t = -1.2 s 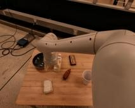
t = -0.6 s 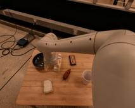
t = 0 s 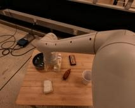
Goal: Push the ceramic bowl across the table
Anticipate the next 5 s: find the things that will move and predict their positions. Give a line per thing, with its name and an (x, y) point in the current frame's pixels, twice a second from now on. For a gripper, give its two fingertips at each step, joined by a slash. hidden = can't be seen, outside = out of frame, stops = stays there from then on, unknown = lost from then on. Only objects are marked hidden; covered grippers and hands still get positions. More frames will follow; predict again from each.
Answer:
dark ceramic bowl: (42, 61) (42, 61) (42, 61) (42, 61) (42, 61) (42, 61) (42, 61) (42, 61) (42, 63) (41, 67) (41, 73)
robot's right gripper: (47, 71)/(60, 70) (47, 71)/(60, 70) (47, 71)/(60, 70) (48, 71)/(61, 69) (47, 68)/(59, 66) (45, 64)/(55, 62) (42, 64)/(52, 61) (40, 66)/(51, 63) (39, 70)/(49, 66) (39, 74)/(49, 70) (39, 83)/(50, 77)

